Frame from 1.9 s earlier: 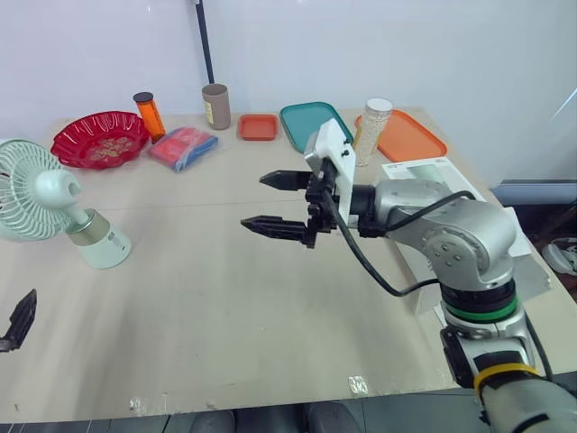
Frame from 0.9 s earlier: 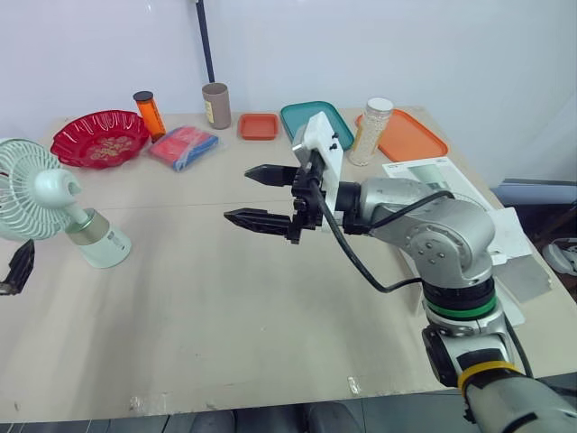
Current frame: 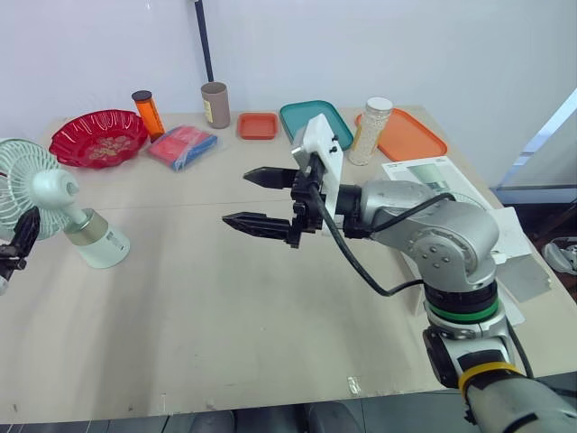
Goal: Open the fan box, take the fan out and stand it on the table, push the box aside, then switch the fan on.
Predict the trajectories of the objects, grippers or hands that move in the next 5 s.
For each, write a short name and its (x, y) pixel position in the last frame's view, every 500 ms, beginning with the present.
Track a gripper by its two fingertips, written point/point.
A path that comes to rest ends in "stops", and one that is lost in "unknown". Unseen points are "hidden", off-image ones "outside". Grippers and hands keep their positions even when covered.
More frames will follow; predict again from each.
mint green desk fan: (55, 198) (54, 197) (73, 187) (111, 163) (168, 167) (186, 165) (190, 178) (192, 180) (195, 183) stops
left gripper: (0, 204)/(37, 207) (0, 197)/(31, 203) (23, 181)/(56, 190) (67, 155)/(104, 163) (125, 159)/(162, 168) (146, 155)/(182, 165) (154, 166)/(188, 176) (157, 168)/(190, 178) (159, 170)/(192, 181) stops
right gripper: (243, 177)/(222, 218) (243, 177)/(222, 218) (243, 177)/(222, 218) (252, 179)/(229, 216) (253, 187)/(228, 221) (231, 192)/(214, 217) (234, 189)/(215, 210) (227, 191)/(212, 207) (222, 193)/(211, 203) stops

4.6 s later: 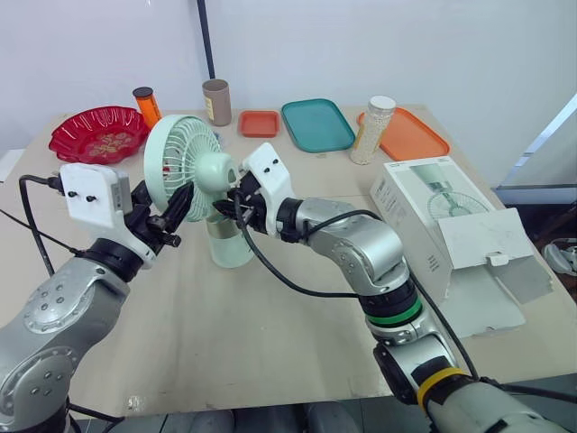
mint green desk fan: (196, 184) (197, 183) (198, 191) (200, 194) (201, 200) (200, 209) (214, 232) (229, 243) (235, 243) (240, 240) (241, 241)
left gripper: (160, 171)/(193, 181) (161, 171)/(194, 182) (148, 164)/(195, 173) (71, 128)/(122, 127) (62, 153)/(103, 160) (129, 230)/(155, 262) (170, 253)/(183, 290) (190, 259)/(197, 285) (208, 269)/(209, 278) (223, 274)/(224, 278) (232, 271)/(233, 276)
right gripper: (222, 194)/(213, 203) (223, 193)/(215, 202) (223, 199)/(215, 209) (225, 203)/(217, 212) (226, 209)/(219, 219) (226, 218)/(219, 231) (237, 237)/(231, 252) (252, 246)/(245, 261) (257, 247)/(250, 261) (261, 245)/(254, 259) (262, 246)/(256, 260)

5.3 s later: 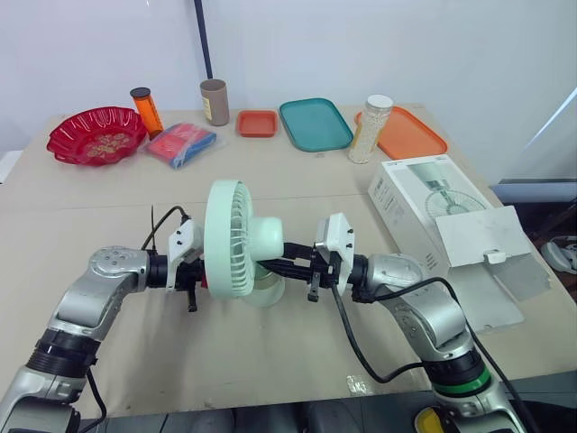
mint green desk fan: (243, 243) (245, 244) (244, 244) (242, 243) (241, 243) (240, 243) (254, 226) (263, 218) (266, 224) (269, 228) (268, 213)
left gripper: (242, 270)/(243, 274) (247, 272)/(248, 276) (247, 273)/(248, 277) (246, 274)/(247, 279) (227, 267)/(228, 271) (205, 266)/(206, 270) (198, 282)/(200, 286) (196, 291)/(197, 295) (200, 290)/(201, 294) (204, 288)/(206, 291) (206, 287)/(207, 290)
right gripper: (263, 247)/(257, 262) (266, 249)/(260, 263) (266, 248)/(259, 262) (265, 247)/(259, 261) (264, 247)/(257, 261) (261, 245)/(255, 260) (273, 231)/(266, 244) (281, 224)/(274, 237) (284, 229)/(277, 242) (286, 233)/(279, 246) (284, 218)/(278, 231)

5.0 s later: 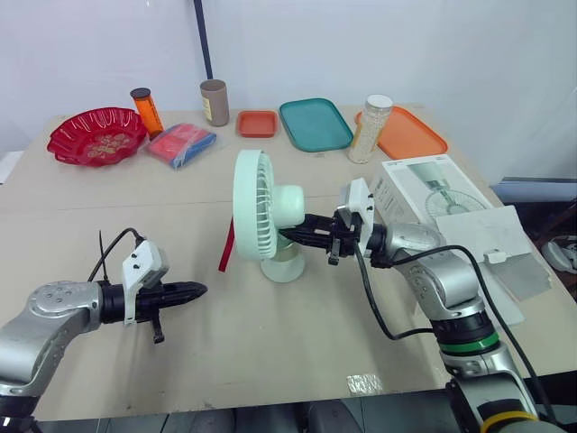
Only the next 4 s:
mint green desk fan: (268, 213) (269, 216) (274, 215) (279, 215) stops
left gripper: (206, 287)/(207, 290) (206, 288)/(208, 291) (206, 285)/(210, 291) (206, 281)/(211, 290) (205, 278)/(212, 291) (196, 277)/(213, 301) (192, 280)/(215, 309) (183, 291)/(210, 319) (170, 302)/(198, 330)
right gripper: (284, 218)/(278, 231) (285, 220)/(279, 233) (295, 222)/(286, 244) (304, 225)/(293, 255) (320, 229)/(305, 266) (359, 243)/(332, 276) (384, 267)/(350, 297) (395, 294)/(358, 323) (398, 306)/(361, 336)

